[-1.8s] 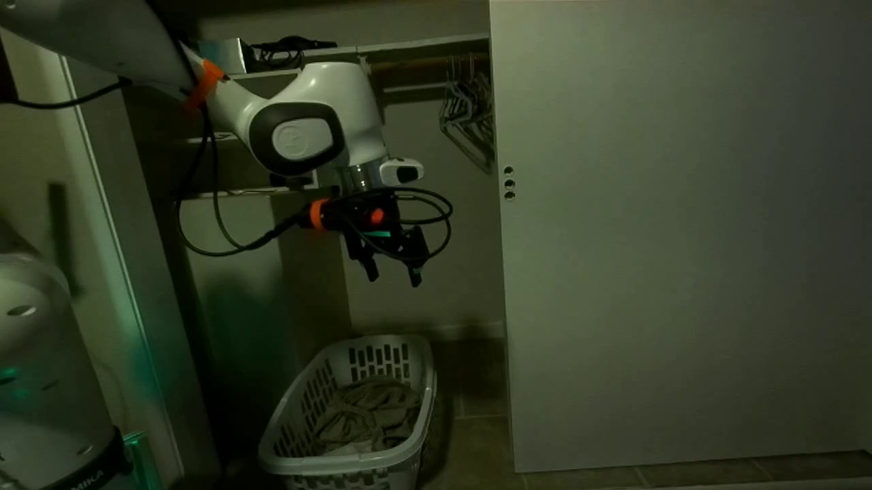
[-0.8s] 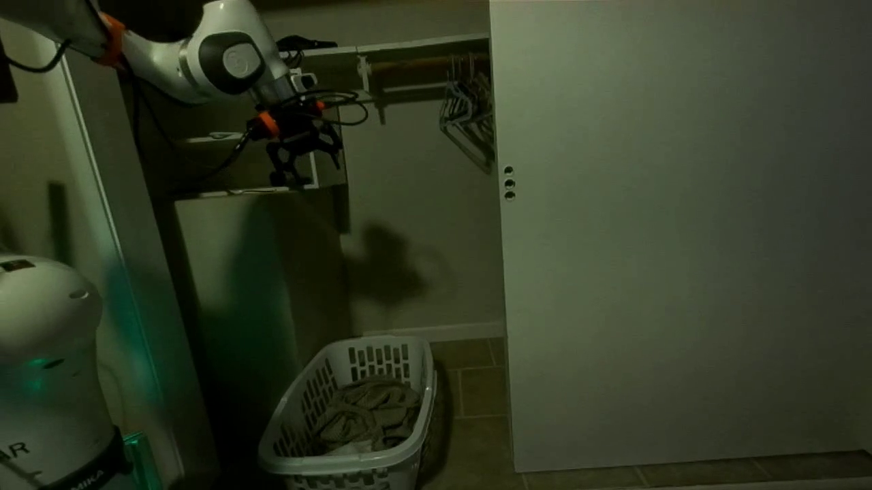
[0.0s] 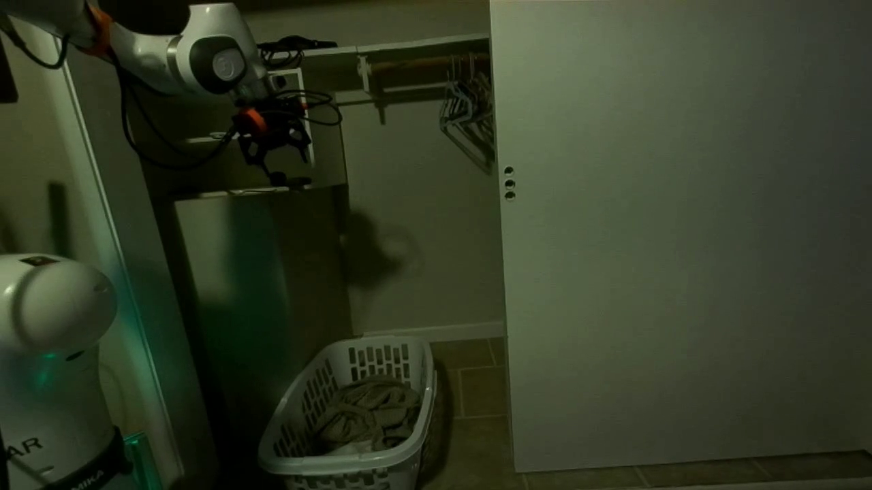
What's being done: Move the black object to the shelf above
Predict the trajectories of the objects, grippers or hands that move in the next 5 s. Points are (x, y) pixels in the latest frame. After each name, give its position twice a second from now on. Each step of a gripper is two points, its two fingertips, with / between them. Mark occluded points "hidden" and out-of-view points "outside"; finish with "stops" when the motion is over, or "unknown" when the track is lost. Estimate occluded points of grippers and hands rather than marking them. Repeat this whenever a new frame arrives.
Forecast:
gripper: (305, 162)/(272, 175) (300, 159)/(267, 172) (272, 149)/(244, 162) (269, 155)/(244, 168) (265, 163)/(239, 174) (271, 164)/(243, 173) (273, 165)/(245, 172) (274, 167)/(245, 172) (280, 170)/(252, 174) stops

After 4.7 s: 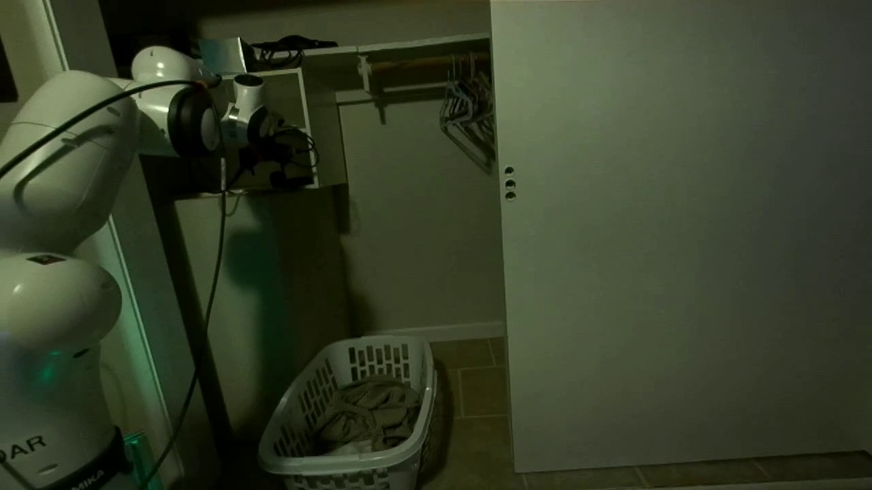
small black object: (278, 178) (275, 178) (273, 178) (272, 178) (272, 178) (272, 178) (273, 178) (273, 177) (274, 174) (269, 169) (264, 166)
gripper: (282, 170)/(255, 174) (281, 175)/(259, 177) (277, 177)/(269, 178) (277, 177)/(272, 178) (284, 171)/(265, 173) (285, 175)/(259, 178) (285, 179)/(260, 182) (281, 181)/(267, 183) (282, 177)/(270, 179) (277, 170)/(265, 171) (270, 169)/(258, 170)

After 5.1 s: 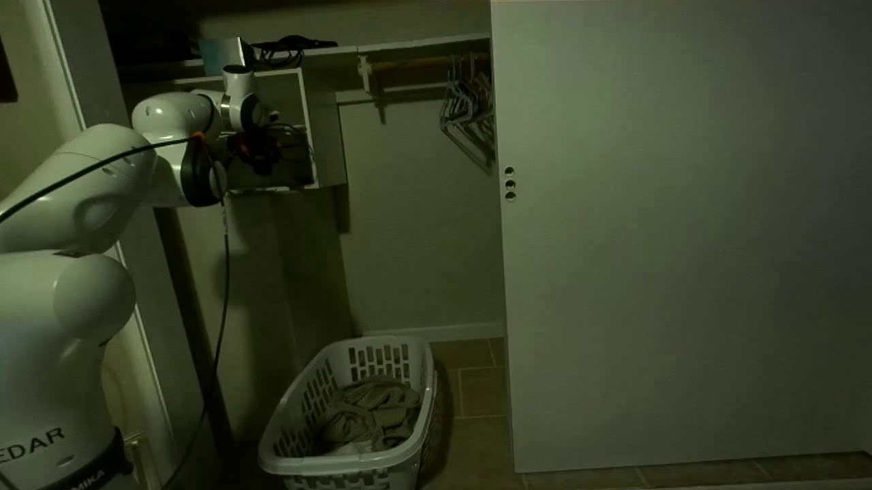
small black object: (263, 166) (265, 165) (262, 164) (261, 168) (265, 175) (270, 179) (277, 174) (284, 159) (290, 141) (292, 127) (292, 120)
gripper: (271, 170)/(258, 170) (276, 166)/(263, 167) (270, 167)/(257, 167) (269, 169)/(256, 169) (274, 176)/(262, 178) (279, 183)/(267, 187) (284, 170)/(276, 178) (288, 158)/(283, 166) (296, 138)/(290, 145) (297, 126)/(290, 131) (300, 115)/(292, 119)

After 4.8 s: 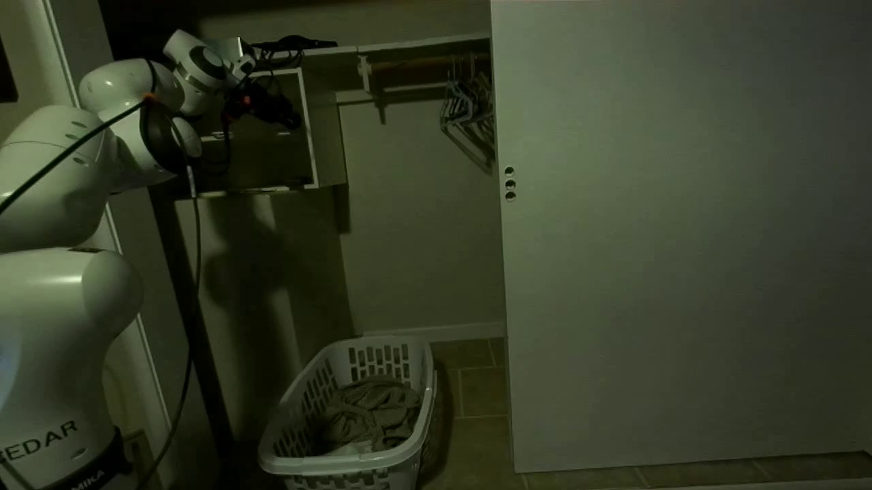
gripper: (298, 119)/(290, 124) (302, 113)/(294, 117) (299, 114)/(290, 116) (294, 118)/(284, 119) (294, 121)/(283, 122) (290, 122)/(278, 124) (291, 122)/(273, 124) (294, 120)/(269, 124) (288, 117)/(264, 125) (284, 107)/(263, 118) (275, 100)/(256, 112)

